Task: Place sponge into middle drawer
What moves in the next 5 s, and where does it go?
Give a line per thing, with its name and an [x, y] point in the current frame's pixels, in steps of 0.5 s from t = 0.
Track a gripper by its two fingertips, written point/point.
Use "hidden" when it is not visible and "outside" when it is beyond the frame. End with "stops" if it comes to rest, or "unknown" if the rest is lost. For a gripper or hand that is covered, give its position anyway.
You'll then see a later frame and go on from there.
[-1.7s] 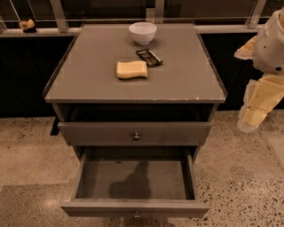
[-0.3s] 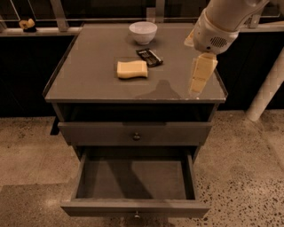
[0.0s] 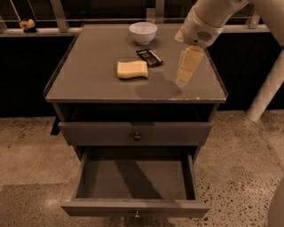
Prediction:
robot gripper: [180, 85]/[176, 38] [180, 85]/[176, 39] [175, 84]/[169, 43] [168, 83]/[161, 47] [160, 84]/[152, 48] [149, 85]/[139, 50] [138, 85]/[129, 50] [134, 82]/[128, 55] [132, 78]/[127, 62] stops

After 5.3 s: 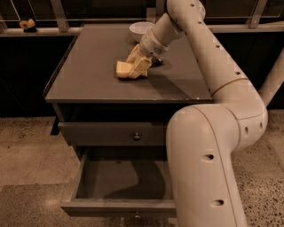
yellow sponge: [132, 70] [148, 49] [154, 28] [155, 30] [160, 32] [168, 58] [176, 94] [175, 99] [167, 122] [156, 154] [152, 165]
robot gripper: [131, 77]/[126, 62] [146, 56]/[144, 39] [149, 39]/[152, 16] [150, 41]/[153, 18] [154, 44]/[157, 19] [162, 72]/[166, 43] [169, 107]/[173, 79] [168, 112]/[172, 84] [160, 135]/[165, 108] [149, 168]/[155, 141] [145, 178]/[151, 152]

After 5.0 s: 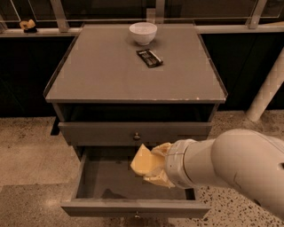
yellow sponge: [152, 165] [153, 172] [155, 185] [150, 194] [146, 194] [144, 186] [141, 171] [139, 166] [138, 166] [133, 169] [129, 173]
robot gripper: [145, 178]/[151, 152] [146, 183]/[153, 159] [149, 194]/[156, 173] [144, 202]/[150, 183] [141, 202]/[147, 183] [139, 194]/[145, 176] [136, 178]/[143, 162] [134, 173]/[141, 157] [133, 172]/[140, 157] [129, 175]/[136, 161] [125, 178]/[132, 165]

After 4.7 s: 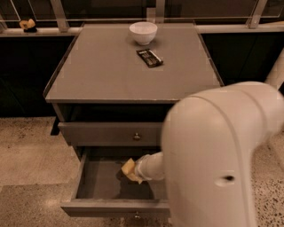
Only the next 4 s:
yellow sponge: [132, 171] [128, 174] [128, 175] [130, 175] [126, 176] [124, 177] [131, 176] stops
robot gripper: [127, 176]/[134, 163] [124, 179]/[130, 166] [124, 181]/[130, 167] [125, 181]/[132, 167] [121, 181]/[129, 168] [119, 181]/[128, 169] [127, 181]/[135, 168] stops

